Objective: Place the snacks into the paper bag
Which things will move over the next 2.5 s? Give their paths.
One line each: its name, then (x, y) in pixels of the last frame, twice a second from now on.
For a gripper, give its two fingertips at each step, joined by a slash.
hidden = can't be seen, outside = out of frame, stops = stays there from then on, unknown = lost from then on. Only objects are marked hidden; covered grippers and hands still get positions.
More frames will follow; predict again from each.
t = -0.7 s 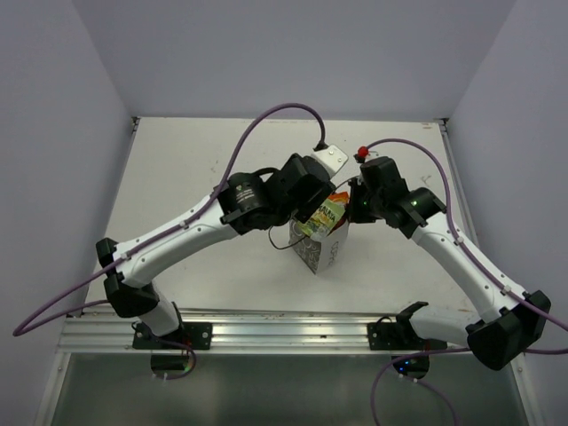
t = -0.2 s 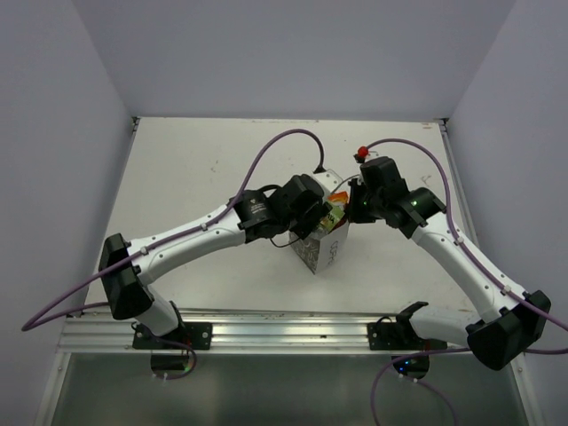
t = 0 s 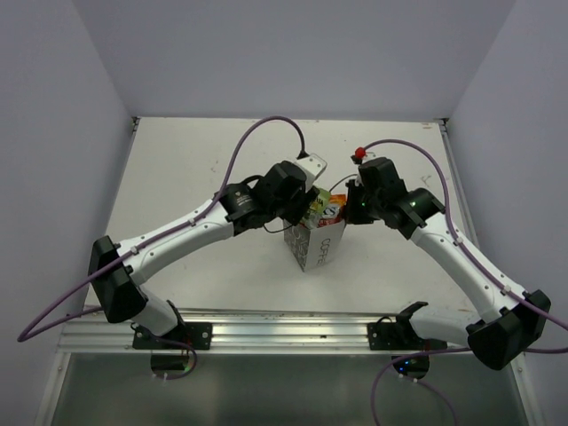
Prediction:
white patterned paper bag: (314, 233) (315, 233) (311, 231) (304, 231) (297, 232) (297, 232)
green snack packet: (313, 211) (309, 214) (302, 215) (295, 216) (288, 218) (289, 215)
orange snack packet: (331, 211) (331, 212) (324, 212) (316, 212) (307, 212) (310, 213)
robot's left gripper: (284, 194)/(301, 207) (285, 191)/(300, 202) (286, 200)/(286, 200) (277, 204)/(277, 204) (266, 199)/(280, 206) (235, 145)/(273, 151)
robot's right gripper: (344, 215)/(344, 215) (344, 215)/(344, 215) (342, 216)/(342, 216) (327, 212)/(327, 212) (312, 214)/(332, 208) (335, 179)/(371, 173)

